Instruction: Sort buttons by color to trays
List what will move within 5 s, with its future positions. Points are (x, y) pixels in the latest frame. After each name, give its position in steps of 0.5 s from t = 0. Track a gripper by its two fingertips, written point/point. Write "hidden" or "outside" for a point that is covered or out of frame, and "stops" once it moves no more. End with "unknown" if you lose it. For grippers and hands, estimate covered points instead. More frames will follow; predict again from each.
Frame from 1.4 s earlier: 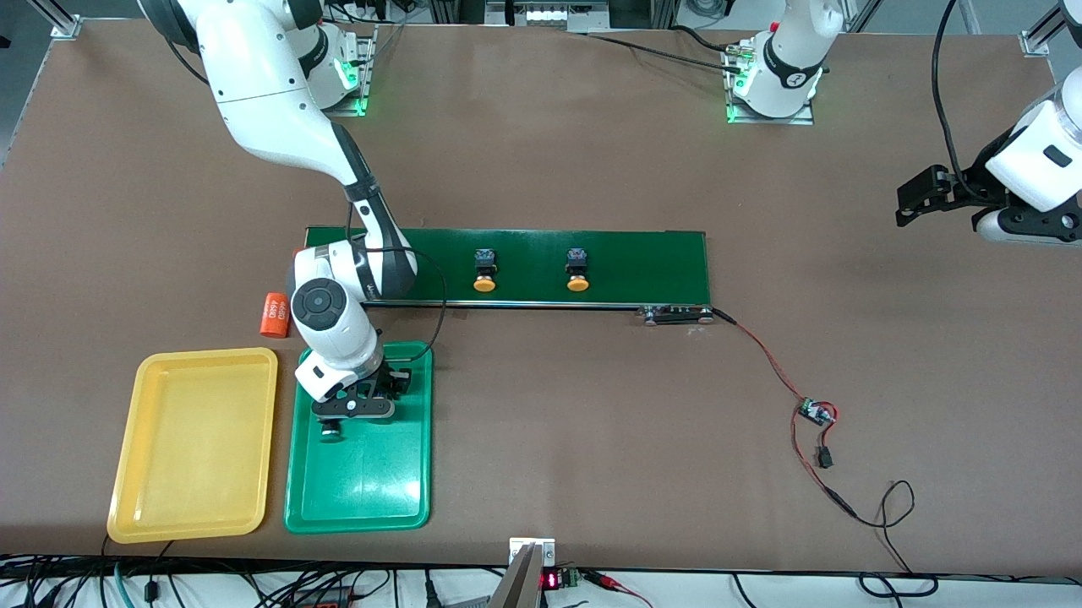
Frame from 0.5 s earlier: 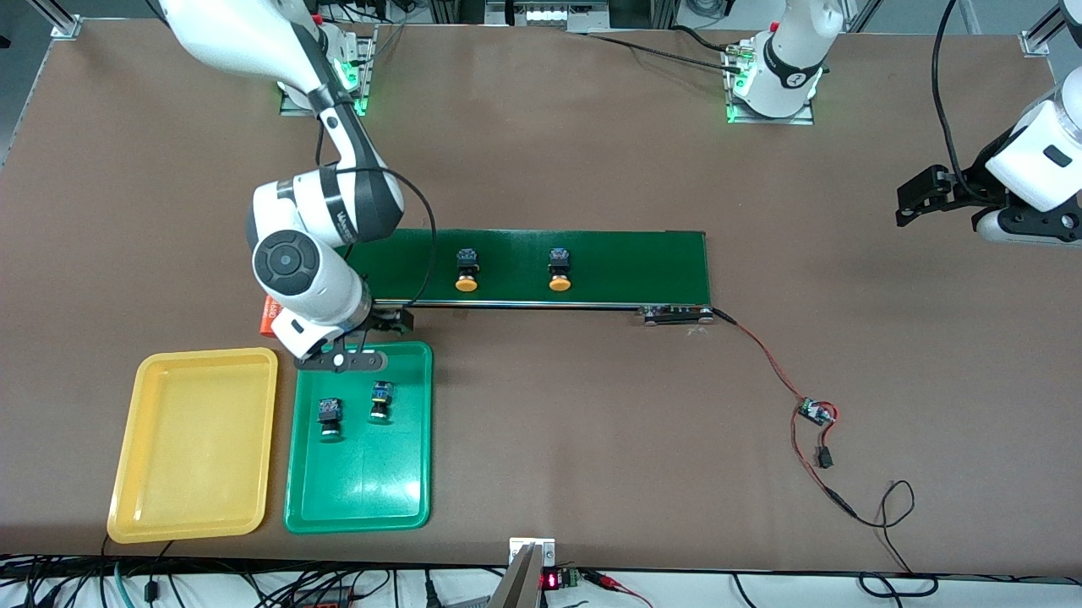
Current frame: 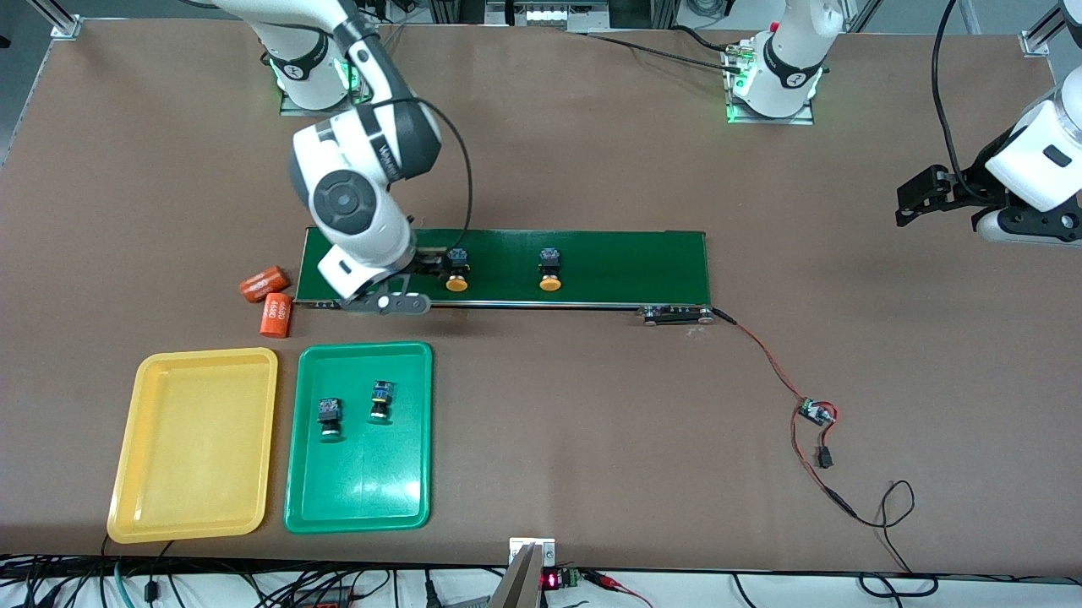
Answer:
yellow push button: (456, 270) (447, 271) (438, 271) (427, 273) (342, 314) (261, 355) (227, 386) (227, 402) (238, 407) stops
yellow push button: (549, 270) (540, 270) (530, 269) (520, 269) (511, 269) (501, 269) (490, 269) (480, 269) (471, 269) (461, 269) (452, 269)
robot's right gripper: (384, 274)/(434, 276) (410, 252)/(457, 257) (417, 262)/(461, 266) (425, 271)/(448, 274) (387, 303)/(407, 308) (262, 355)/(284, 358) (222, 388)/(244, 387) (217, 402)/(243, 400) (199, 396)/(248, 392) (234, 349)/(281, 343) (309, 306)/(357, 300)

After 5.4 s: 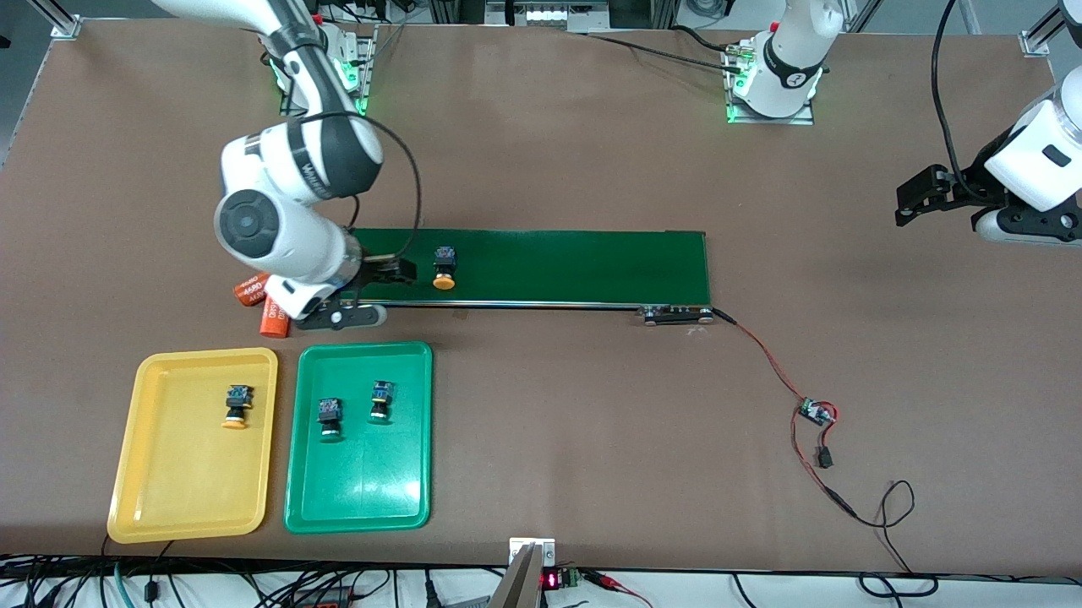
yellow push button: (445, 269) (435, 269) (424, 269) (415, 269) (405, 269) (387, 279) (338, 305) (212, 352) (179, 389) (189, 401) (200, 414)
robot's right gripper: (358, 284)/(407, 280) (394, 265)/(440, 269) (392, 257)/(437, 264) (389, 254)/(433, 261) (389, 252)/(423, 258) (390, 258)/(409, 262) (349, 291)/(369, 296) (212, 345)/(235, 346) (176, 381)/(198, 379) (185, 401)/(206, 398) (171, 404)/(216, 394)

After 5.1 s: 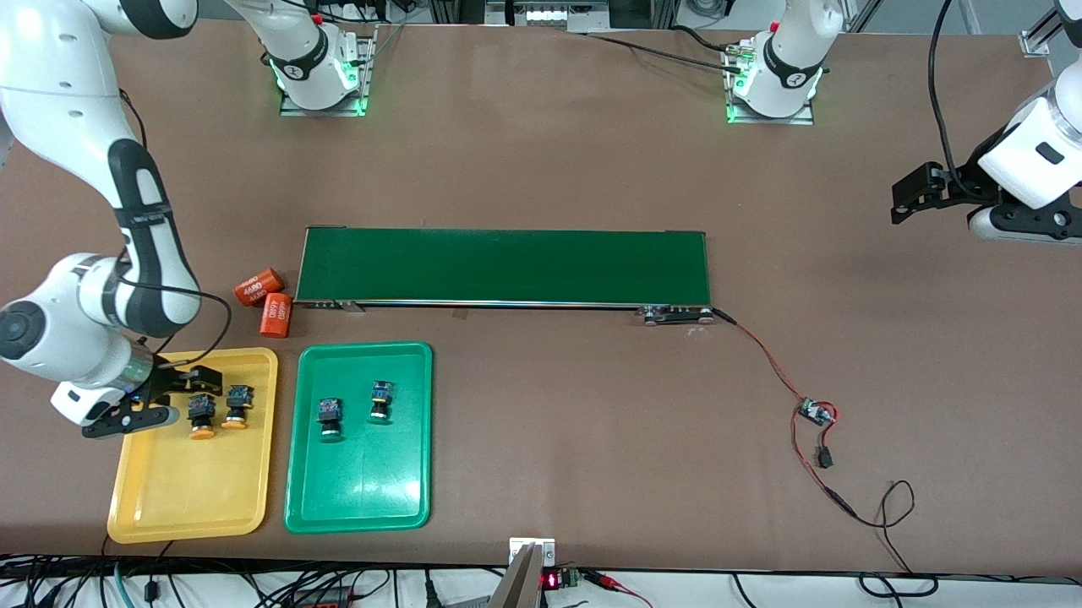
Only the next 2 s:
robot's right gripper: (169, 401)/(216, 391) (157, 357)/(211, 348) (136, 286)/(200, 282) (61, 256)/(129, 259) (57, 238)/(125, 240)

